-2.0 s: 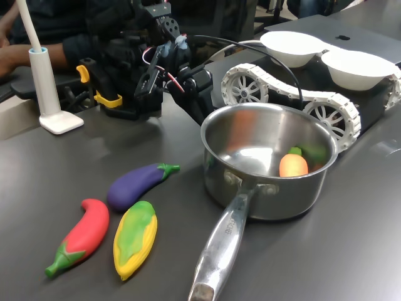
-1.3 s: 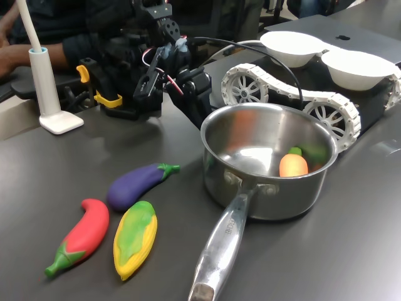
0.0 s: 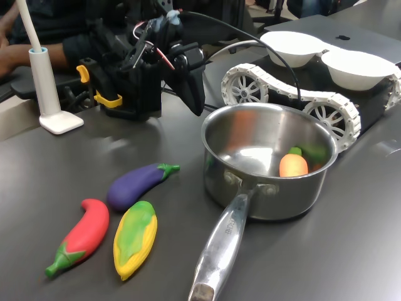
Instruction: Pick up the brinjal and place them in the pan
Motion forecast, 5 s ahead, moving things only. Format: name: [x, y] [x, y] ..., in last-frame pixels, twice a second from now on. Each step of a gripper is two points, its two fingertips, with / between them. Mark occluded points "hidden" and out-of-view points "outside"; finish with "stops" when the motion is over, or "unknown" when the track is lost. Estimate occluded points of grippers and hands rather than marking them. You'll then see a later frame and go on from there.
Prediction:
black robot gripper: [200, 114]/[197, 115] [199, 100]/[195, 101] [198, 92]/[195, 92] [196, 81]/[191, 80] [193, 70]/[187, 68] [183, 79]/[177, 81] [172, 94]/[161, 97] [174, 104]/[151, 109] [169, 120]/[142, 122] [159, 133]/[132, 132] [154, 149]/[127, 145]

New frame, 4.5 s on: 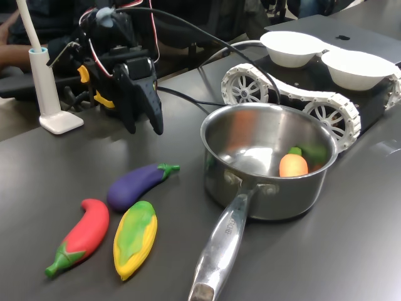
purple toy brinjal: [138, 184] [138, 184] [138, 184] [138, 184] [137, 184] [138, 186] [137, 185] [135, 181] [134, 175] [136, 157] [143, 121]
black robot gripper: [159, 133]/[132, 132] [154, 149]/[127, 145] [157, 168]/[128, 160] [159, 174]/[130, 164] [156, 185]/[128, 171] [156, 188]/[128, 174] [151, 190]/[128, 174] [146, 188]/[129, 172] [142, 181]/[129, 166] [144, 164]/[132, 151] [152, 129]/[139, 119]

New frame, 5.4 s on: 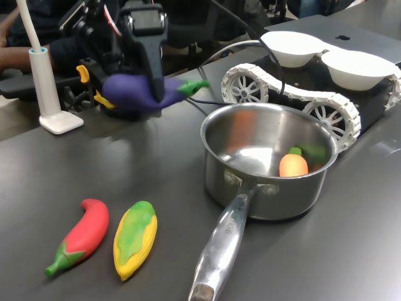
purple toy brinjal: [149, 92] [174, 38] [204, 14] [226, 30] [238, 61] [251, 85] [251, 86] [252, 85] [261, 79] [286, 150] [293, 158]
orange toy carrot: [293, 167] [293, 167] [293, 167] [293, 167] [293, 167] [293, 167] [293, 167] [293, 167] [293, 167] [293, 167] [280, 167]
black robot gripper: [159, 101]/[144, 94] [183, 45]/[167, 46] [215, 20]/[196, 25] [236, 35]/[218, 39] [248, 66]/[230, 67] [259, 90]/[243, 88] [260, 90]/[244, 89] [262, 89]/[244, 89] [273, 80]/[252, 89] [281, 73]/[261, 97] [276, 71]/[261, 90]

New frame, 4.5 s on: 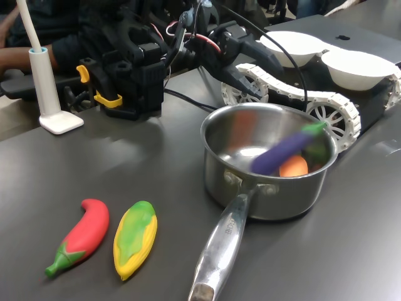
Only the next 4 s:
purple toy brinjal: [286, 150] [293, 158] [300, 166] [303, 169] stops
orange toy carrot: [293, 167] [280, 167] [266, 166] [261, 166] stops
black robot gripper: [281, 73]/[261, 97] [276, 71]/[261, 90] [271, 69]/[261, 82] [260, 58]/[257, 65] [245, 62]/[243, 66] [229, 83]/[227, 86] [221, 99]/[218, 102] [216, 112]/[212, 115] [211, 125]/[207, 127]

